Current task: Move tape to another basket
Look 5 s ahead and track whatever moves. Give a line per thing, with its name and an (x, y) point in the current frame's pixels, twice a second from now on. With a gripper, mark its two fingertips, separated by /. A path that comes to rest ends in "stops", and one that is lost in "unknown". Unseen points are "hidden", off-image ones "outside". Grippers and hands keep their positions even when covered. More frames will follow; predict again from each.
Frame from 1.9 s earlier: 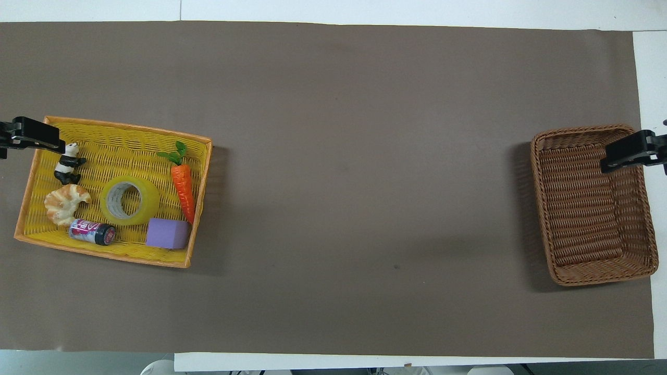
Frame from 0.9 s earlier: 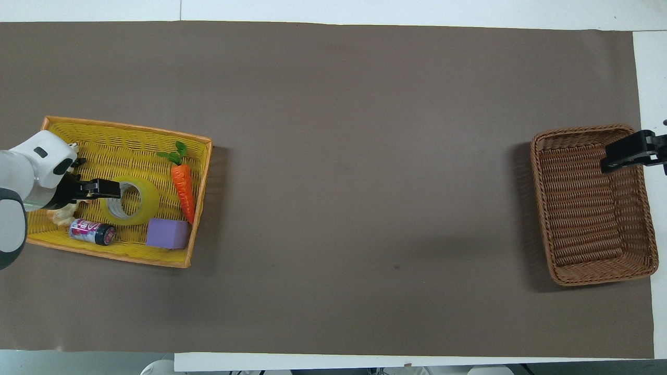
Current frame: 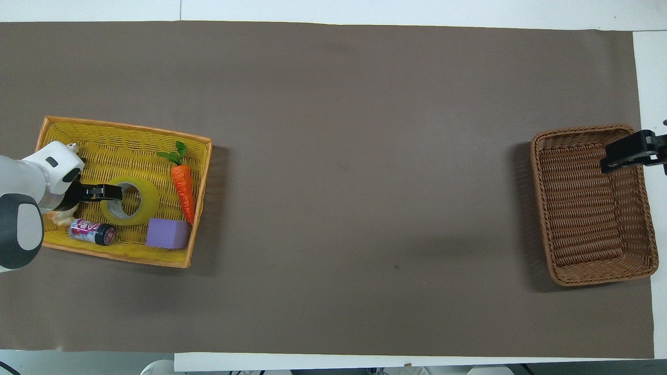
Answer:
yellow tape roll: (129, 200) (129, 200) (129, 199) (129, 175) (188, 157) (262, 146) (275, 141) (274, 141) (275, 142) (275, 146) (275, 148)
robot's left gripper: (117, 194)/(81, 197) (124, 200)/(94, 202) (129, 207)/(110, 207) (115, 194)/(106, 194) (166, 153)/(157, 156) (263, 152)/(253, 156) (263, 150)/(254, 155) (262, 151)/(253, 155) (263, 152)/(254, 156) (263, 157)/(254, 161) (263, 158)/(254, 162)
robot's right gripper: (665, 168)/(605, 166) (665, 168)/(605, 166) (665, 168)/(605, 166) (665, 168)/(605, 166) (665, 168)/(605, 166) (665, 168)/(605, 166) (653, 166)/(596, 168) (530, 148)/(503, 142) (399, 126)/(375, 113) (330, 137)/(304, 122) (311, 142)/(283, 128)

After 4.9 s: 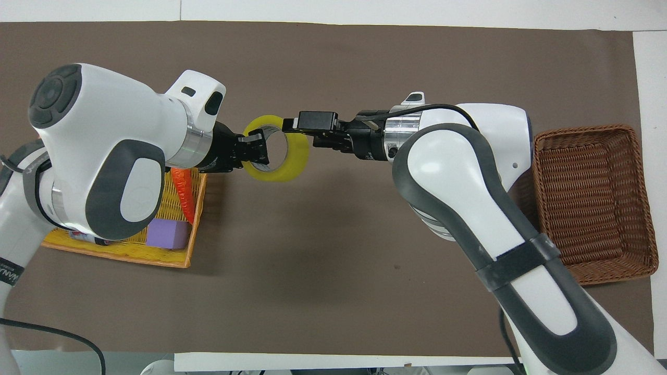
yellow tape roll: (275, 148) (275, 148) (275, 148) (274, 149) (273, 148) (272, 147) (273, 147) (273, 146) (282, 140) (408, 136) (564, 179)
robot's left gripper: (263, 158)/(254, 162) (263, 158)/(254, 162) (262, 158)/(253, 162) (262, 158)/(253, 162) (261, 158)/(252, 162) (260, 157)/(251, 162) (264, 155)/(249, 162) (245, 117)/(206, 140) (137, 105)/(98, 122) (68, 134)/(18, 135) (22, 130)/outside
robot's right gripper: (313, 141)/(284, 127) (310, 142)/(282, 129) (308, 142)/(282, 130) (301, 149)/(274, 137) (299, 149)/(273, 138) (294, 148)/(277, 141) (295, 147)/(278, 140) (296, 147)/(279, 140) (301, 143)/(284, 136) (425, 131)/(416, 125) (590, 177)/(586, 173)

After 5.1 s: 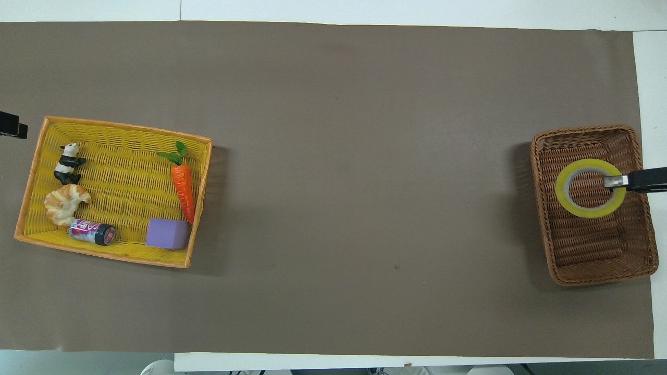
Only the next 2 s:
yellow tape roll: (591, 187) (591, 206) (588, 214) stops
robot's left gripper: (19, 132)/outside (23, 141)/outside (23, 141)/outside (20, 139)/outside (20, 147)/outside
robot's right gripper: (608, 186)/(603, 183) (609, 205)/(606, 205) (602, 208)/(598, 210) (620, 202)/(609, 208) (651, 172)/(620, 176)

